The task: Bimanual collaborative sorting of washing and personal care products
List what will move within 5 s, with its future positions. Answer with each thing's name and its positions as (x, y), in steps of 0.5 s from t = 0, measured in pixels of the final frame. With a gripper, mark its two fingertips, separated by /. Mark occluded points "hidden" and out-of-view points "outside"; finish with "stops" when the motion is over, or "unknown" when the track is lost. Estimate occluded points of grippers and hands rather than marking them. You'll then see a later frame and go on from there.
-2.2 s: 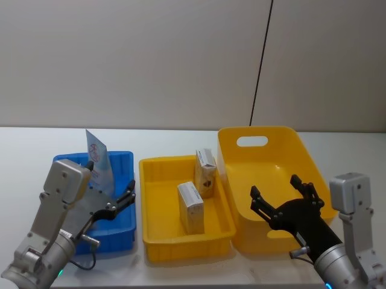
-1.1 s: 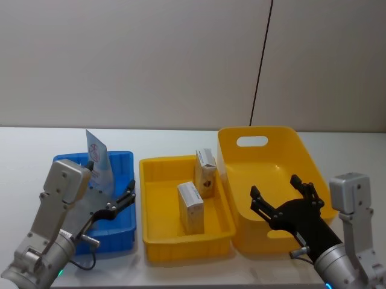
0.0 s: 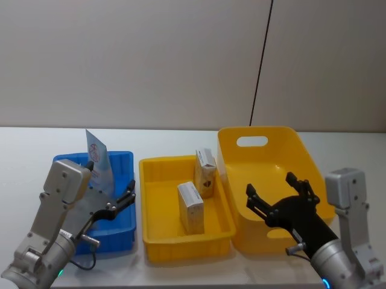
robot's right gripper: (249, 186)/(287, 174) (221, 172)/(258, 161) (193, 166)/(229, 156) (176, 175)/(211, 163) (174, 185)/(208, 173) (174, 197)/(207, 183) (178, 204)/(211, 188) (172, 203)/(204, 186) (173, 206)/(204, 189) (174, 209)/(202, 192) (181, 206)/(196, 197)

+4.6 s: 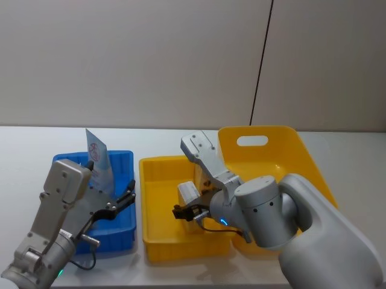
white soap box: (191, 208) (189, 208) (185, 197) (180, 187) (175, 176) (201, 139) (226, 101) (254, 124) (263, 135) (260, 150) (258, 187)
robot's right gripper: (175, 209)/(202, 193) (182, 205)/(195, 197) (183, 205)/(194, 198) (180, 201)/(191, 194) (169, 174)/(180, 166) (174, 121)/(186, 113) (217, 102)/(230, 94) (256, 126)/(269, 120) (258, 132)/(271, 126) (256, 133)/(268, 127) (249, 137)/(273, 125)

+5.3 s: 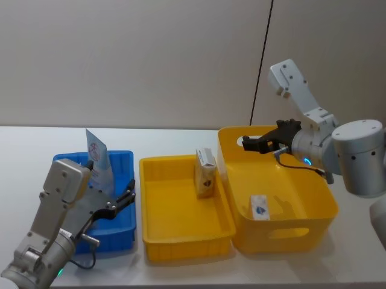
robot's left gripper: (93, 163)/(132, 183) (75, 135)/(118, 156) (47, 138)/(91, 155) (41, 168)/(83, 182) (53, 187)/(92, 200) (64, 202)/(102, 215) (64, 200)/(101, 214) (59, 197)/(97, 211) (65, 191)/(102, 205) (71, 188)/(103, 200) (80, 190)/(96, 196)

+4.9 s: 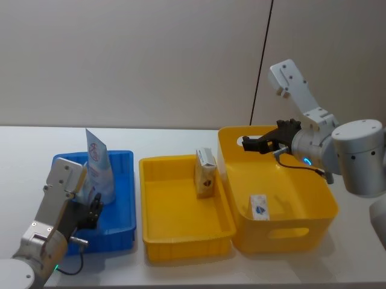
blue and white cleanser tube: (83, 199) (84, 199) (84, 199) (84, 197) (83, 192) (83, 169) (84, 134) (106, 85) (134, 58) (140, 62) (144, 67)
robot's left gripper: (78, 189)/(98, 197) (83, 191)/(92, 195) (83, 192)/(92, 195) (83, 192)/(92, 195) (82, 190)/(91, 193) (77, 160)/(86, 163) (80, 116)/(90, 121) (102, 69)/(112, 74) (130, 41)/(140, 47) (142, 42)/(152, 47) (147, 45)/(157, 51)
robot's right gripper: (245, 139)/(277, 123) (245, 139)/(277, 123) (245, 139)/(277, 123) (245, 139)/(277, 123) (245, 139)/(277, 123) (245, 139)/(277, 123) (245, 139)/(277, 123) (233, 136)/(264, 116) (211, 133)/(237, 108) (186, 132)/(207, 102) (158, 131)/(173, 97)

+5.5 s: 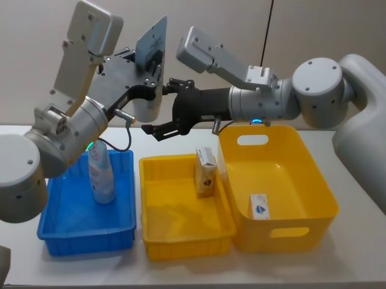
blue and white cleanser tube: (149, 72) (148, 75) (143, 76) (137, 75) (134, 72) (134, 71) (134, 69) (139, 68) (182, 66) (223, 71) (249, 86)
robot's left gripper: (148, 49)/(158, 54) (148, 51)/(157, 56) (143, 52)/(153, 57) (137, 52)/(147, 57) (135, 51)/(145, 57) (134, 51)/(144, 57) (129, 48)/(153, 61) (119, 43)/(162, 66) stops
robot's right gripper: (142, 129)/(154, 91) (137, 128)/(149, 89) (122, 113)/(139, 77) (114, 98)/(128, 73) (115, 89)/(123, 76) (115, 87)/(122, 76) (116, 85)/(122, 76) (124, 84)/(129, 76) (168, 83)/(173, 76) (215, 89)/(220, 83) (240, 105)/(245, 100)

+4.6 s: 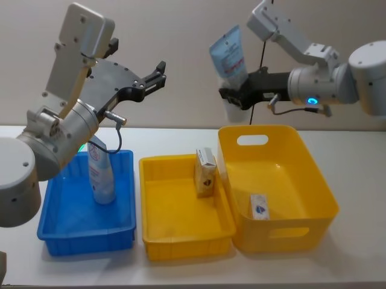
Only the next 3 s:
blue and white cleanser tube: (231, 72) (252, 91) (263, 110) (269, 118) (271, 122) (268, 145) (263, 177)
robot's right gripper: (221, 92)/(226, 86) (243, 109)/(248, 104) (255, 129)/(259, 125) (263, 136)/(267, 132) (266, 138)/(270, 134) (263, 142)/(274, 133) (260, 145)/(278, 130)

